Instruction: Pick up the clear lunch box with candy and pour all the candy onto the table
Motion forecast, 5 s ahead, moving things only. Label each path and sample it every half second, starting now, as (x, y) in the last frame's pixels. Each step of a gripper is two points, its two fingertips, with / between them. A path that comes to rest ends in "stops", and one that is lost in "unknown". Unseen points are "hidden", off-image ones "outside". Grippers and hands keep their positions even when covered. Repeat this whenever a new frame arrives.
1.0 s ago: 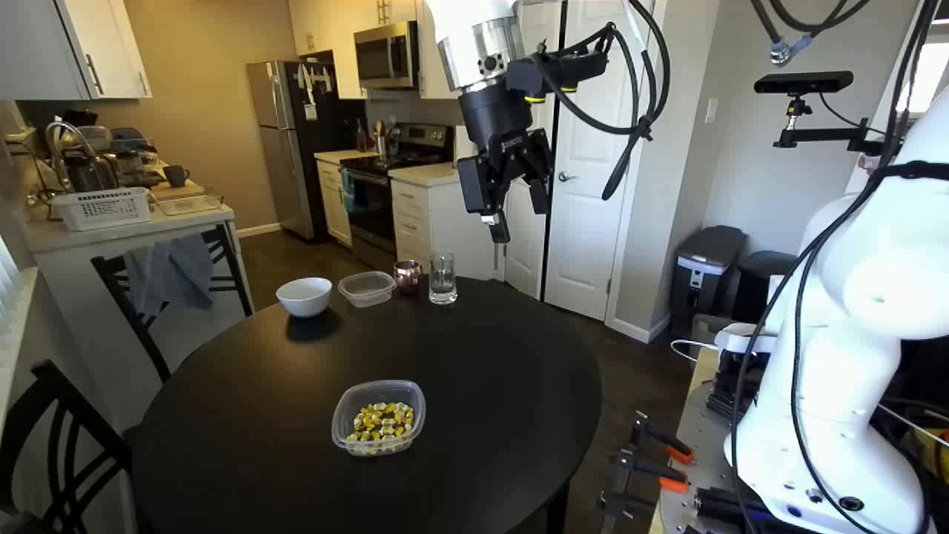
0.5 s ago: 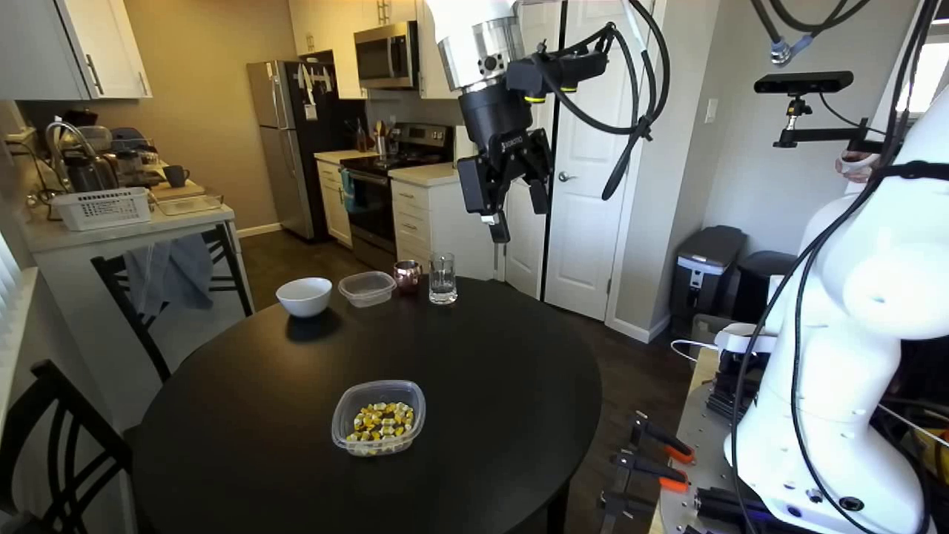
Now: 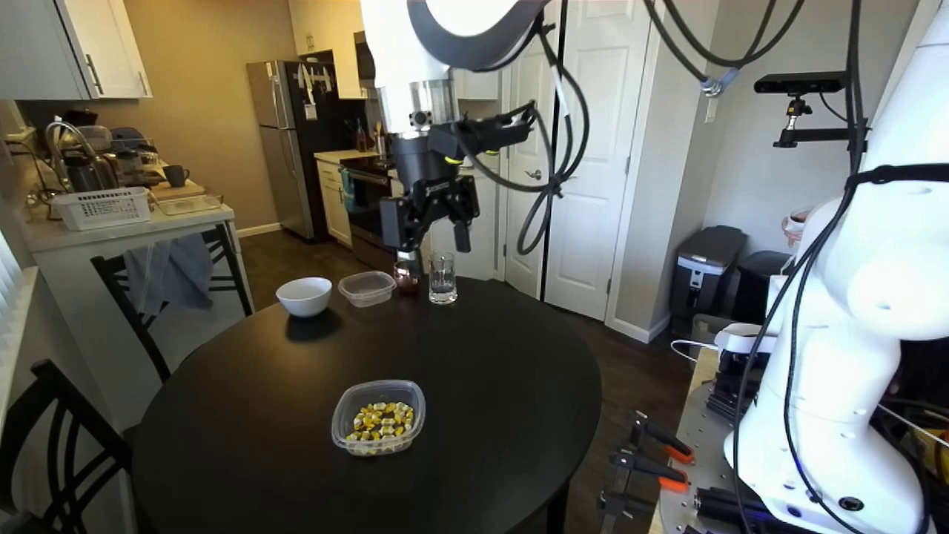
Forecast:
clear plastic lunch box: (378, 417) (378, 417) (378, 417) (378, 417) (378, 417) (378, 417) (378, 417) (378, 417) (372, 417) (357, 417) (348, 420)
yellow wrapped candies: (381, 423) (381, 423) (381, 423) (381, 423) (381, 423) (381, 423) (381, 423) (381, 423) (375, 423) (360, 423) (350, 424)
gripper: (463, 252)/(419, 275) (382, 314)/(335, 338) (352, 331)/(302, 355) (352, 331)/(303, 355) (352, 371)/(305, 394) (341, 405)/(294, 425) (343, 421)/(295, 442) (349, 423)/(302, 443) (348, 438)/(314, 454) (325, 441)/(313, 446) (313, 443)/(310, 444)

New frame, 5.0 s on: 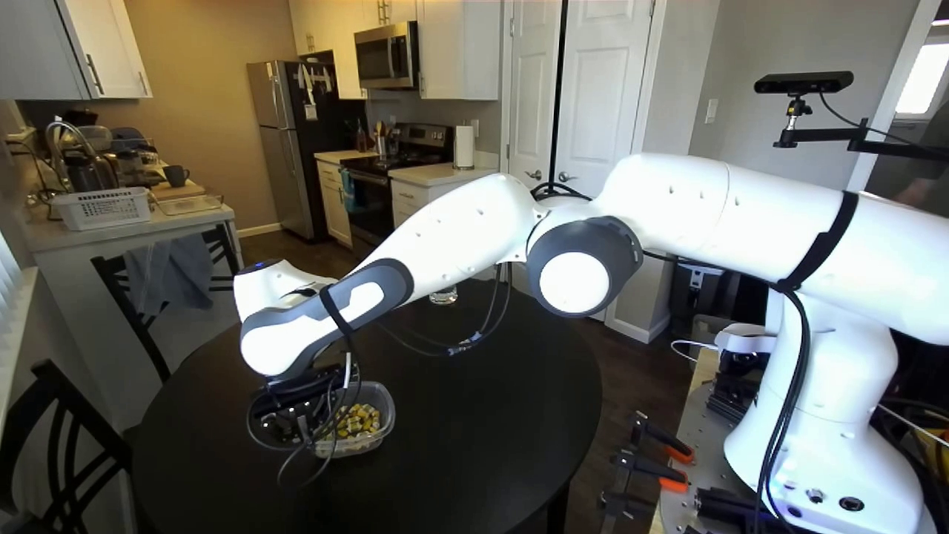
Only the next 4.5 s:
clear plastic lunch box: (348, 420) (321, 409) (341, 389) (360, 396) (383, 389) (419, 378) (417, 373) (414, 369) (405, 360) (397, 351)
yellow wrapped candies: (350, 424) (319, 416) (342, 398) (365, 405) (392, 409) (425, 404) (421, 406) (417, 408) (414, 418) (413, 423)
gripper: (313, 443)/(310, 444) (279, 428)/(275, 429) (312, 399)/(309, 399) (347, 404)/(344, 404) (382, 384)/(380, 384) (407, 369)/(405, 368) (401, 366)/(398, 365) (389, 352)/(386, 351) (374, 341)/(371, 340) (362, 326)/(359, 325)

